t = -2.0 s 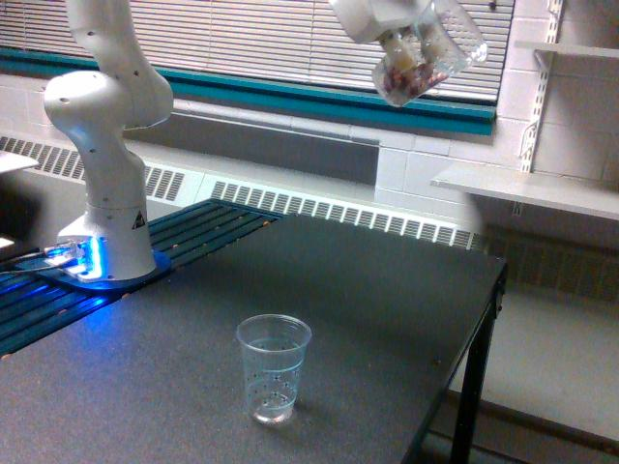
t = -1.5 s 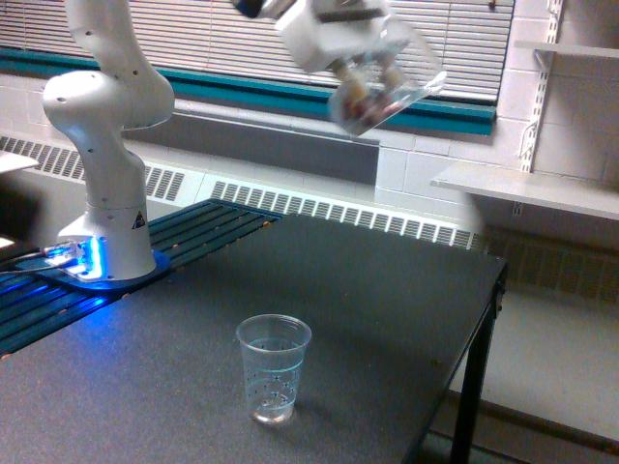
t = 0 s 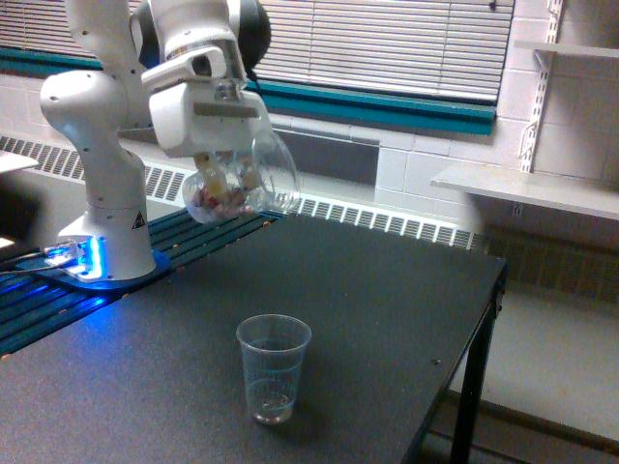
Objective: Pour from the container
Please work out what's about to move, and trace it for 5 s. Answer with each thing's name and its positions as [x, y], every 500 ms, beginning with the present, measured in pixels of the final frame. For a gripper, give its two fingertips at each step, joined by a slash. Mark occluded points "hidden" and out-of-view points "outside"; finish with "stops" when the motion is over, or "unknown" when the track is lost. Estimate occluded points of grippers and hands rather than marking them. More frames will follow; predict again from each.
clear plastic container: [243, 180] [231, 193] [219, 206] [208, 217] [201, 218] [196, 218] [187, 214] [178, 207] [171, 207] [165, 204] [182, 212]
red and white wrapped candies: [219, 201] [209, 211] [199, 221] [189, 229] [180, 229] [175, 229] [167, 224] [155, 215] [148, 214] [143, 213] [163, 222]
gripper: [241, 192]/[244, 192] [219, 219]/[222, 219] [210, 225]/[212, 225] [208, 227]/[211, 226] [197, 226]/[200, 226] [195, 225]/[199, 226] [184, 221]/[188, 222] [175, 211]/[179, 212] [165, 211]/[170, 213] [158, 211]/[163, 212] [175, 220]/[180, 220]

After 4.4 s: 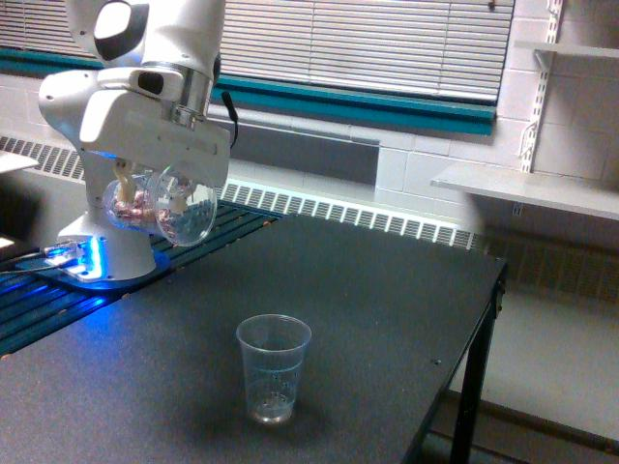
clear plastic container: [161, 203] [178, 210] [197, 218] [209, 214] [222, 201] [242, 182] [222, 184] [201, 178] [196, 185] [200, 198] [210, 204]
red and white wrapped candies: [139, 212] [159, 221] [179, 230] [191, 227] [202, 216] [217, 199] [197, 198] [175, 190] [173, 195] [177, 206] [188, 211]
gripper: [155, 210]/[160, 211] [172, 217]/[177, 218] [192, 228]/[197, 228] [203, 225]/[207, 226] [215, 213]/[220, 214] [239, 191]/[243, 193] [220, 200]/[224, 201] [196, 179]/[200, 181] [190, 193]/[194, 195] [195, 202]/[199, 204] [205, 209]/[208, 211]

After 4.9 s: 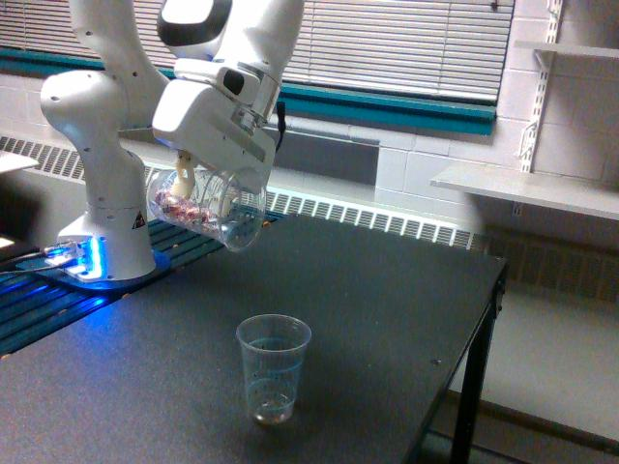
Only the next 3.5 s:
clear plastic container: [209, 204] [212, 203] [211, 201] [215, 198] [221, 199] stops
red and white wrapped candies: [187, 211] [192, 210] [197, 210] [204, 210] [210, 211] [225, 234] [246, 271] [259, 294]
clear cup with blue pattern: [273, 367] [273, 367] [273, 367] [273, 367] [273, 367] [278, 370] [287, 375] [292, 378]
gripper: [205, 208]/[208, 210] [208, 206]/[211, 209] [209, 205]/[212, 207] [207, 199]/[210, 202] [217, 202]/[220, 205] [218, 202]/[221, 205] [218, 203]/[220, 206] [223, 200]/[225, 203]

